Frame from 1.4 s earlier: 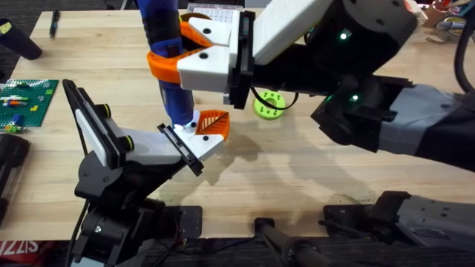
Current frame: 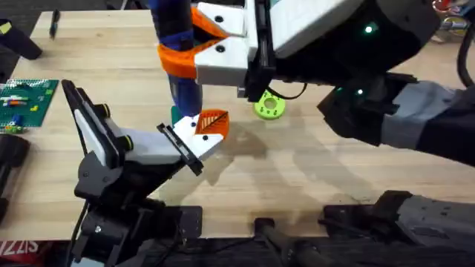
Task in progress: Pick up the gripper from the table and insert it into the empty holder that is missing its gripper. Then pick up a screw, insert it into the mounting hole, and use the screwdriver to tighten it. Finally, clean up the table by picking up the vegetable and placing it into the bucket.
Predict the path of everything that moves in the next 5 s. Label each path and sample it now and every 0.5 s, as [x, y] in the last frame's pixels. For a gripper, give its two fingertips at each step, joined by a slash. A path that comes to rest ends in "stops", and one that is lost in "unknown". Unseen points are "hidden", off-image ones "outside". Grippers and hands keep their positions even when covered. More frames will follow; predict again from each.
right gripper: [159, 50]/[171, 15] [160, 56]/[171, 19] [157, 57]/[167, 20] [154, 59]/[163, 20] [157, 55]/[167, 17] [159, 56]/[168, 19] [158, 57]/[168, 22] [157, 55]/[167, 20] [156, 53]/[167, 17] [157, 56]/[167, 22] [160, 55]/[170, 21]

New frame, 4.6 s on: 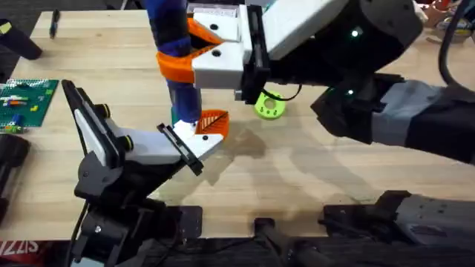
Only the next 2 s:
blue electric screwdriver: [177, 51] [179, 48] [180, 49] [180, 49] [179, 26]
right gripper: [157, 57]/[167, 23] [160, 54]/[171, 20] [161, 56]/[171, 22] [162, 56]/[171, 23] [159, 31]/[177, 5]

